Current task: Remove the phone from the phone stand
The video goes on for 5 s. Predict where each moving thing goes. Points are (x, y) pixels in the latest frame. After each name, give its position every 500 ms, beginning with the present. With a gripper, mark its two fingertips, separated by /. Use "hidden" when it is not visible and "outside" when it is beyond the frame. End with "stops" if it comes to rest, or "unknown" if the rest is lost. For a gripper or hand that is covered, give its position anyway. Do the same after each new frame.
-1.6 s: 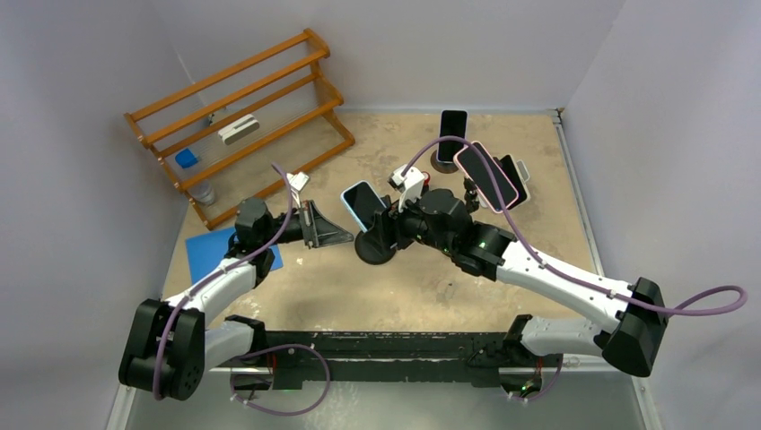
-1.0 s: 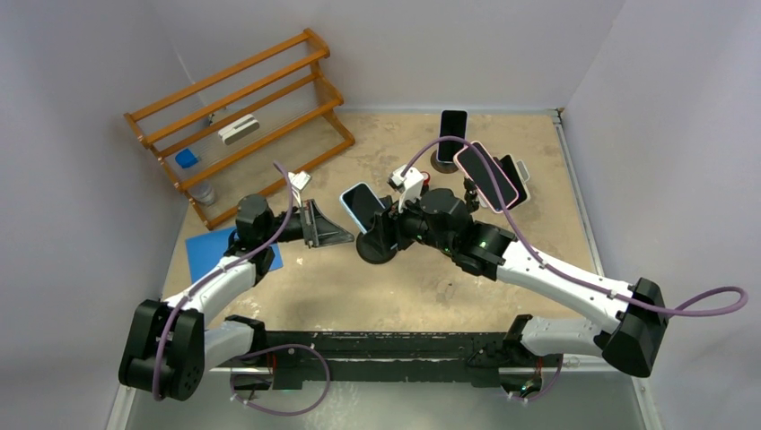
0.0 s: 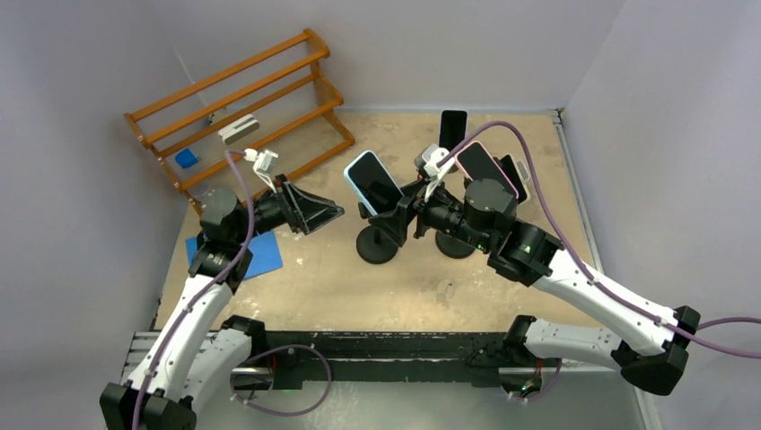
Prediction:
phone in light blue case: (375, 184) (360, 179) (348, 175) (347, 175) (344, 177) (338, 179) (331, 181) (322, 187) (331, 218) (337, 228) (338, 227)
robot's left gripper: (335, 202)/(342, 208) (318, 185)/(331, 194) (321, 177)/(332, 187) (333, 180)/(340, 184) (338, 183)/(341, 185) (340, 184)/(341, 185) (334, 185)/(335, 186) (315, 185)/(318, 186) (330, 219)/(333, 219) (335, 225)/(338, 224) (337, 220)/(340, 219)
robot's right gripper: (371, 215)/(392, 192) (349, 202)/(376, 182) (337, 200)/(367, 183) (335, 200)/(367, 183) (334, 200)/(365, 183) (331, 203)/(362, 186) (319, 206)/(357, 183) (362, 209)/(397, 180) (372, 230)/(403, 199) (373, 237)/(402, 206) (373, 240)/(403, 208)

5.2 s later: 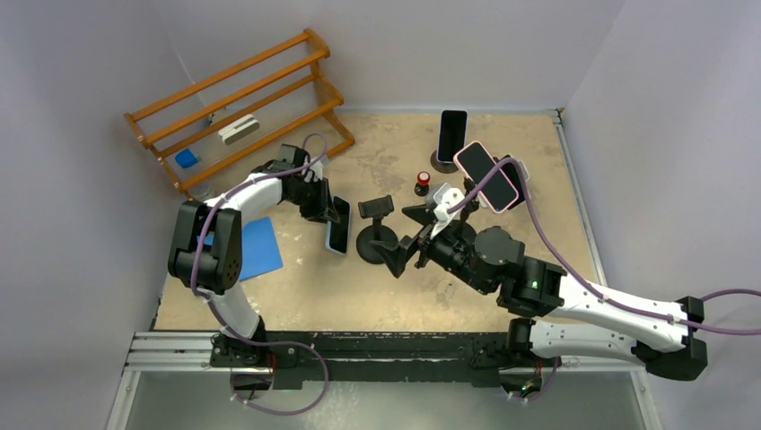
robot's left gripper: (336, 221)/(339, 221) (335, 221)/(338, 220) (334, 221)/(338, 220) (329, 225)/(337, 222) (323, 228)/(333, 225) (318, 226)/(330, 224) (321, 199)/(332, 197) (344, 193)/(351, 192) (356, 201)/(362, 200) (368, 209)/(370, 209) (366, 210)/(369, 210)
robot's right gripper: (371, 240)/(400, 209) (369, 241)/(399, 210) (369, 243)/(399, 212) (371, 244)/(401, 213) (373, 244)/(402, 214) (373, 241)/(405, 214) (375, 230)/(407, 212) (377, 201)/(406, 193) (383, 201)/(396, 197) (386, 203)/(394, 201) (390, 202)/(394, 201)

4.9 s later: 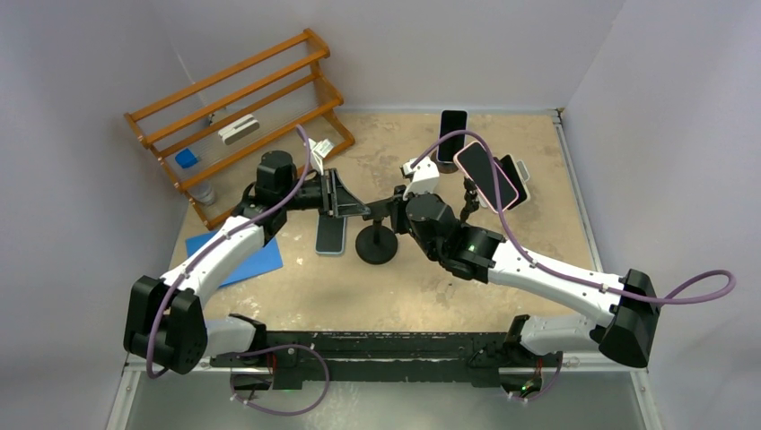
robot's left gripper: (366, 210)/(369, 209) (365, 207)/(370, 208) (366, 208)/(372, 208) (369, 209)/(372, 209) (372, 202)/(374, 201) (376, 194)/(378, 192) (376, 200)/(378, 199) (374, 205)/(377, 203) (372, 207)/(376, 204) (368, 216)/(374, 212) (370, 213)/(372, 212)
robot's right gripper: (389, 202)/(394, 201) (382, 204)/(400, 199) (381, 202)/(409, 195) (395, 194)/(424, 187) stops

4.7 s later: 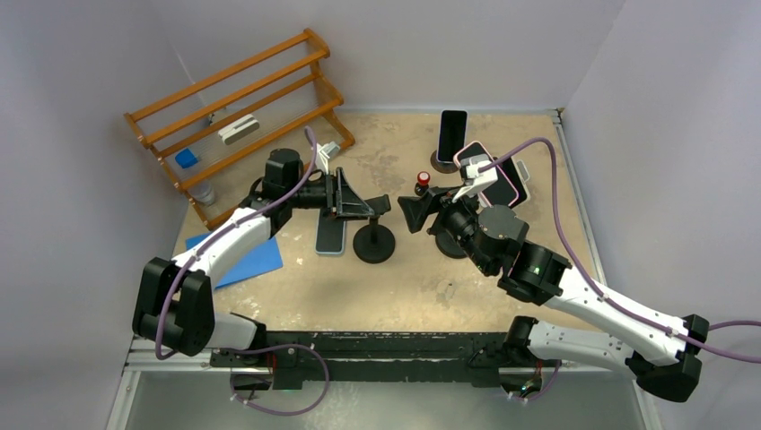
black round-base phone stand: (373, 230) (377, 213) (381, 196) (380, 181) (373, 168) (366, 156) (361, 148) stops
robot's left gripper: (368, 215)/(373, 212) (370, 213)/(373, 211) (374, 188)/(377, 186) (373, 150)/(376, 147) (366, 132)/(368, 128) (358, 127)/(360, 123) (358, 128)/(361, 124) (356, 129)/(361, 122) (332, 122)/(346, 115) (303, 151)/(328, 150) (315, 170)/(339, 165)
robot's right gripper: (401, 196)/(429, 188) (401, 196)/(429, 188) (404, 195)/(432, 187) (409, 198)/(435, 184) (403, 200)/(429, 183) (398, 202)/(424, 185) (399, 202)/(425, 184) (399, 202)/(425, 185) (401, 200)/(428, 183) (407, 162)/(445, 152) (437, 155)/(477, 153)

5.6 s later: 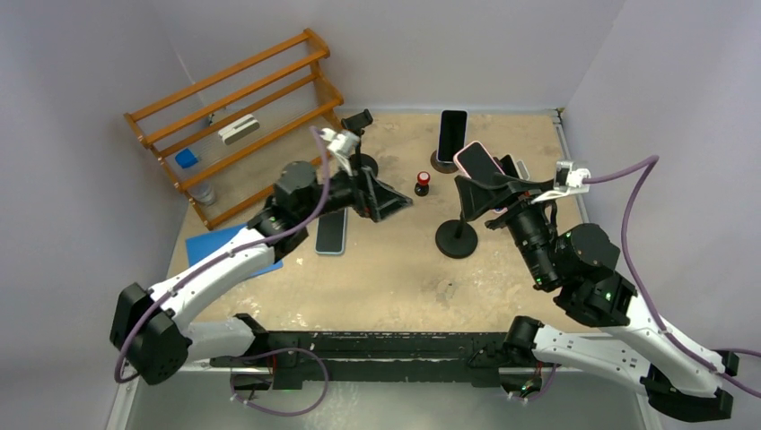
phone in pink case: (486, 177) (486, 177) (486, 177) (486, 177) (486, 177) (488, 177) (482, 180) (463, 184) (434, 183) (413, 183) (405, 185)
black round-base phone stand: (460, 222) (460, 222) (460, 222) (460, 222) (460, 222) (462, 221) (458, 222) (442, 225) (416, 224) (399, 225) (394, 227)
robot's left gripper: (393, 187)/(411, 199) (437, 184)/(454, 190) (457, 184)/(472, 182) (468, 187)/(482, 182) (476, 185)/(484, 182) (479, 185)/(483, 183) (474, 187)/(478, 185) (460, 192)/(465, 190) (423, 187)/(428, 185) (406, 190)/(410, 188) (399, 194)/(402, 191)
robot's right gripper: (456, 174)/(490, 171) (467, 178)/(497, 172) (464, 179)/(494, 172) (469, 180)/(499, 172) (472, 181)/(502, 173) (472, 181)/(502, 173) (471, 181)/(502, 173) (466, 180)/(497, 172) (452, 180)/(484, 172) (434, 181)/(467, 171) (427, 184)/(460, 173)

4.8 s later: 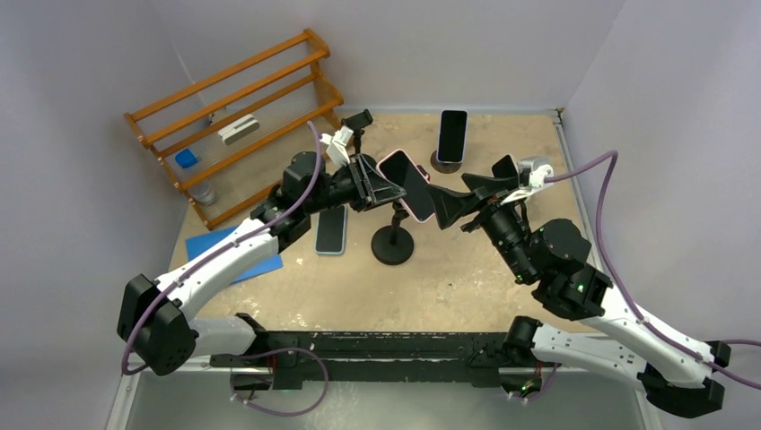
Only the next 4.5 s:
robot's left gripper: (401, 194)/(405, 191) (395, 196)/(399, 194) (375, 205)/(389, 199) (339, 214)/(365, 200) (304, 223)/(339, 206) (305, 188)/(344, 179) (320, 144)/(359, 147) (339, 160)/(372, 172) (344, 169)/(374, 184) (345, 170)/(375, 186)
robot's right gripper: (427, 183)/(461, 173) (426, 184)/(459, 173) (420, 185)/(453, 174) (419, 185)/(453, 174) (418, 182)/(452, 170) (405, 181)/(440, 169) (396, 179)/(434, 165) (406, 187)/(442, 170) (402, 189)/(436, 172) (395, 192)/(427, 175)

